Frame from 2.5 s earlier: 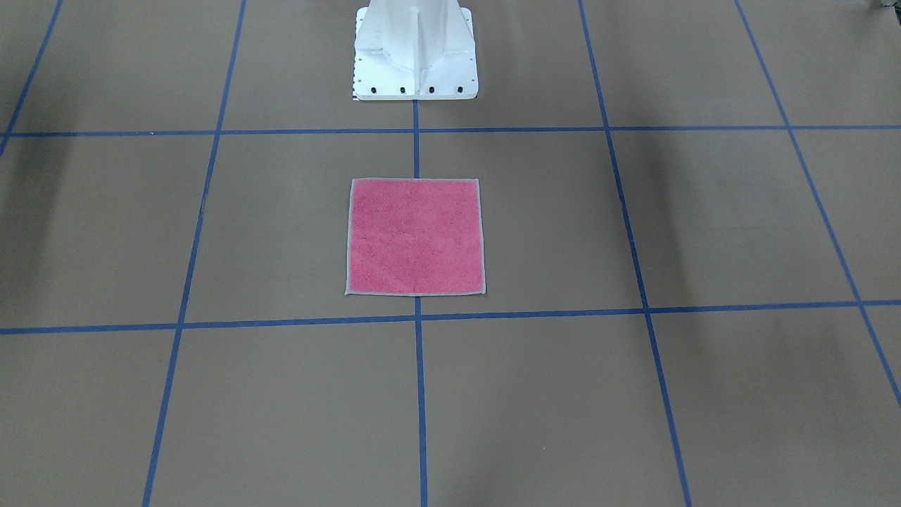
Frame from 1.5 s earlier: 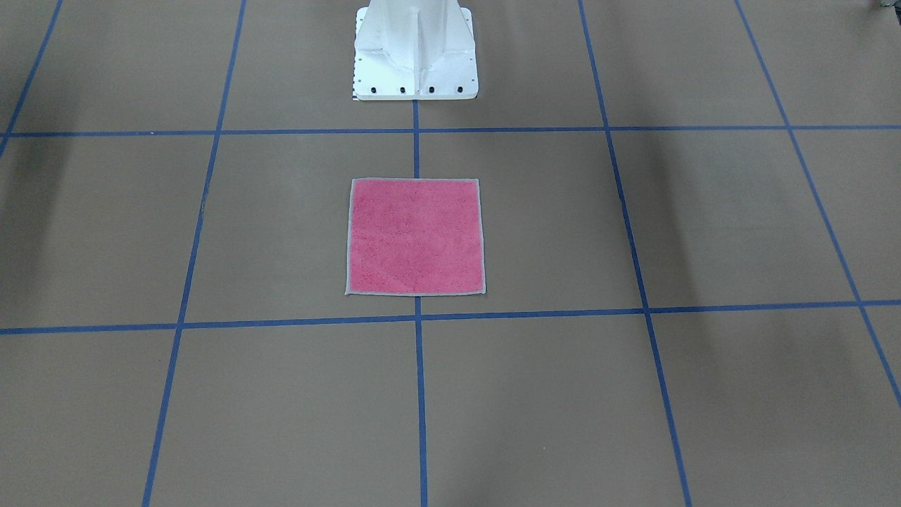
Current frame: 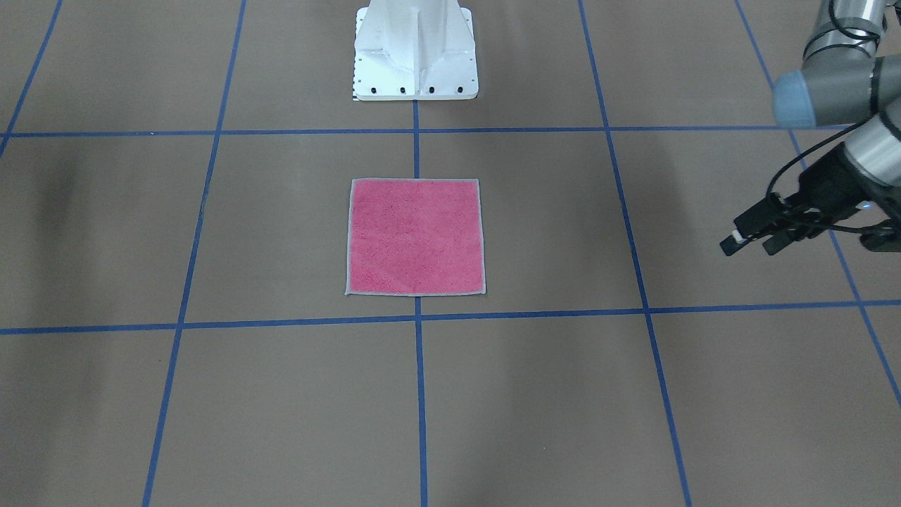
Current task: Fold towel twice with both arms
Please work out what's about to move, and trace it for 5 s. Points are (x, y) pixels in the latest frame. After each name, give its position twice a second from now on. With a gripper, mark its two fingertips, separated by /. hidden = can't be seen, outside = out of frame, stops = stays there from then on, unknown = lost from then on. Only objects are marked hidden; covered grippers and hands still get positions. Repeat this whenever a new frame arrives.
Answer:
robot's left gripper: (777, 251)/(738, 250) (613, 245)/(578, 251) (533, 219)/(499, 224) (496, 195)/(460, 197) (484, 187)/(451, 187) (479, 181)/(446, 182) (477, 179)/(444, 179) (475, 180)/(442, 180) (473, 182)/(439, 182) (470, 183)/(436, 184) (461, 185)/(437, 185)
robot's right gripper: outside (85, 231)/(39, 241) (178, 221)/(134, 231) (194, 217)/(150, 229) stops

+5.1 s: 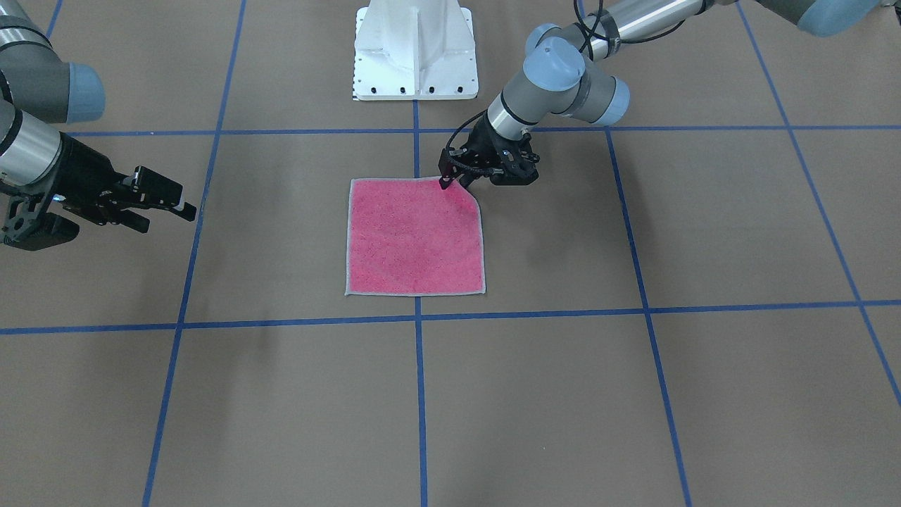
robot's left gripper: (460, 185)/(438, 186) (450, 187)/(435, 187) (437, 185)/(436, 185) stops
robot's right gripper: (195, 217)/(151, 228) (193, 217)/(149, 228) (194, 217)/(151, 228) (242, 209)/(199, 217) (330, 199)/(286, 205) (378, 195)/(335, 199) (387, 189)/(345, 193) (388, 186)/(349, 189) stops

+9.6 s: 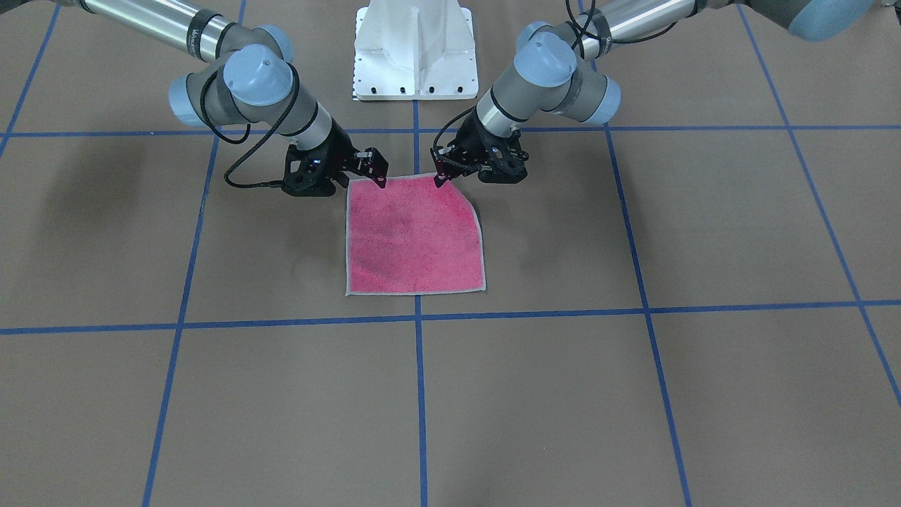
robot's left gripper: (436, 185)/(435, 185) (436, 185)/(435, 185) (436, 185)/(435, 185) (436, 185)/(435, 185) (435, 184)/(434, 184) (430, 176)/(429, 176) (437, 187)/(436, 187) (446, 201)/(445, 201) (453, 214)/(452, 214) (455, 227)/(454, 227) (460, 236)/(459, 236)
robot's right gripper: (383, 185)/(350, 186) (383, 186)/(349, 186) (382, 188)/(351, 187) (375, 189)/(364, 189) (374, 185)/(373, 185) (380, 176)/(379, 176) (374, 188)/(373, 187) (380, 203)/(379, 203) (379, 218)/(378, 218) (373, 227)/(372, 227) (369, 236)/(368, 236)

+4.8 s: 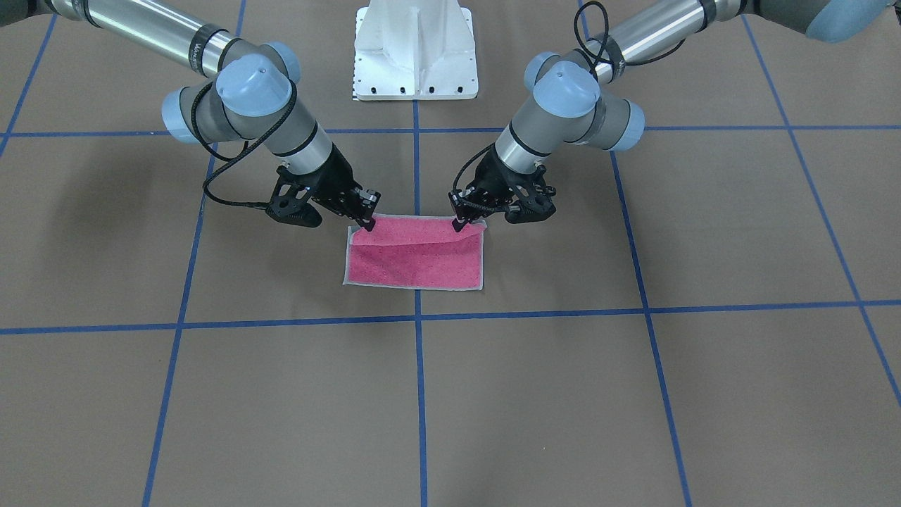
robot's left gripper: (458, 233)/(457, 233) (458, 239)/(456, 239) (455, 244)/(454, 245) (458, 248)/(456, 248) (459, 250)/(458, 250) (454, 250)/(452, 251) (467, 247)/(439, 251) (473, 243)/(435, 249) (464, 242)/(427, 251) (451, 247)/(414, 257) (448, 251)/(411, 262)
robot's right gripper: (369, 233)/(368, 233) (370, 239)/(368, 239) (372, 241)/(371, 241) (369, 246)/(368, 246) (368, 248)/(367, 248) (371, 248)/(370, 248) (380, 252)/(352, 248) (370, 261)/(331, 253) (334, 278)/(295, 267) (298, 288)/(259, 277) (288, 294)/(249, 282)

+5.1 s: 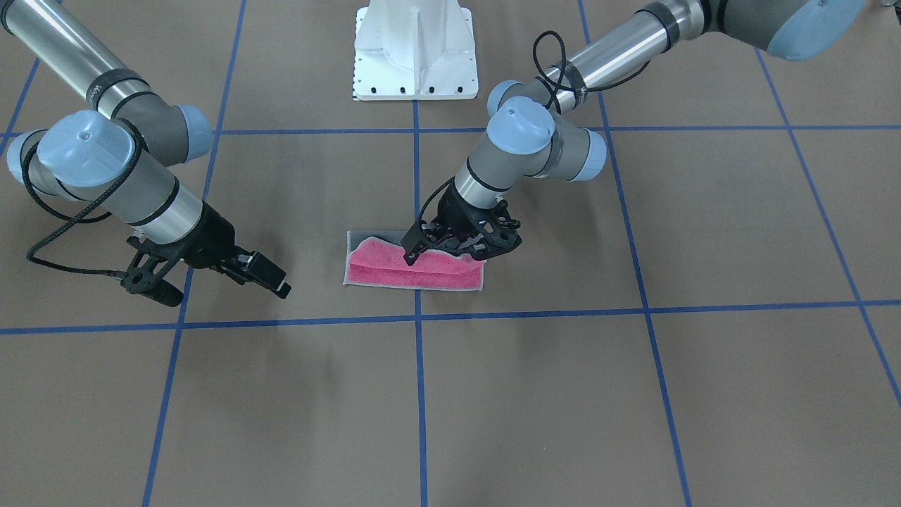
robot's left gripper: (447, 251)/(409, 262) (434, 262)/(396, 273) (439, 283)/(400, 295) (437, 302)/(397, 316) (442, 305)/(403, 320) (447, 291)/(408, 304) (456, 287)/(417, 300) (478, 308)/(440, 322) (509, 325)/(470, 341) (563, 330)/(526, 345) (591, 328)/(554, 343)
robot's right gripper: (287, 294)/(249, 282) (284, 295)/(246, 283) (280, 296)/(242, 283) (281, 293)/(243, 281) (286, 289)/(247, 277) (286, 288)/(248, 276) (286, 288)/(248, 277) (291, 280)/(252, 269) (331, 256)/(290, 249) (398, 255)/(354, 251) (430, 253)/(383, 251)

